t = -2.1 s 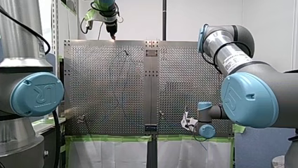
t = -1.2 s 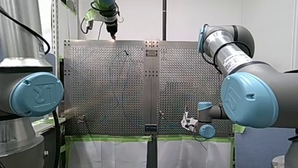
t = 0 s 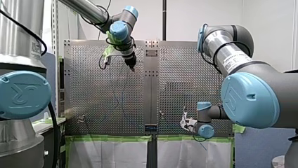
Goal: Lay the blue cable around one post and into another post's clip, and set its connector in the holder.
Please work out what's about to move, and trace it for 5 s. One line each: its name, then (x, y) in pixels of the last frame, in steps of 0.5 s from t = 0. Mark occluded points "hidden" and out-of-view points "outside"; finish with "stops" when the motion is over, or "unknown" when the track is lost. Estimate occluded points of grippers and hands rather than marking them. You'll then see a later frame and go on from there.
robot's left gripper: (134, 65) (140, 88) (136, 113) (128, 133) (136, 135) (147, 120) (145, 114) (151, 120) (157, 114) (159, 111) (155, 109)
robot's right gripper: (192, 123) (194, 124) (194, 124) (194, 115) (193, 108) (192, 109) (188, 110) (186, 102) (183, 103) (180, 100) (180, 96)

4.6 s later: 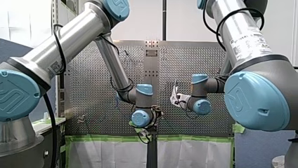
robot's left gripper: (158, 111) (155, 108) (152, 107) (153, 103) (154, 112) (155, 116) (155, 122) (153, 118) stops
robot's right gripper: (180, 99) (180, 96) (181, 96) (182, 96) (184, 102) (184, 111) (186, 122) (189, 125) (190, 121) stops

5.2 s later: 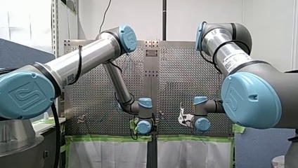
robot's left gripper: (152, 116) (151, 119) (153, 118) (153, 117) (153, 119) (152, 121) (154, 114) (158, 114) stops

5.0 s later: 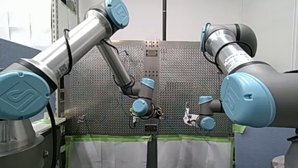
robot's left gripper: (159, 114) (159, 114) (159, 114) (154, 111) (145, 106) (135, 96) (125, 83) (122, 60) (118, 39) (119, 48) (113, 53)
robot's right gripper: (195, 119) (199, 118) (200, 114) (199, 101) (200, 91) (199, 101) stops

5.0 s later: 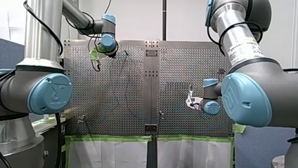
blue cable with connector: (131, 92) (131, 92) (131, 92) (131, 92) (132, 92) (134, 90) (137, 86) (139, 86) (140, 85) (142, 84) (143, 84)
robot's left gripper: (113, 53) (115, 57) (115, 60) (116, 58) (117, 60) stops
robot's right gripper: (198, 102) (199, 102) (199, 102) (199, 102) (201, 101) (203, 92) (207, 73) (213, 61) (216, 71) (226, 68) (225, 69)

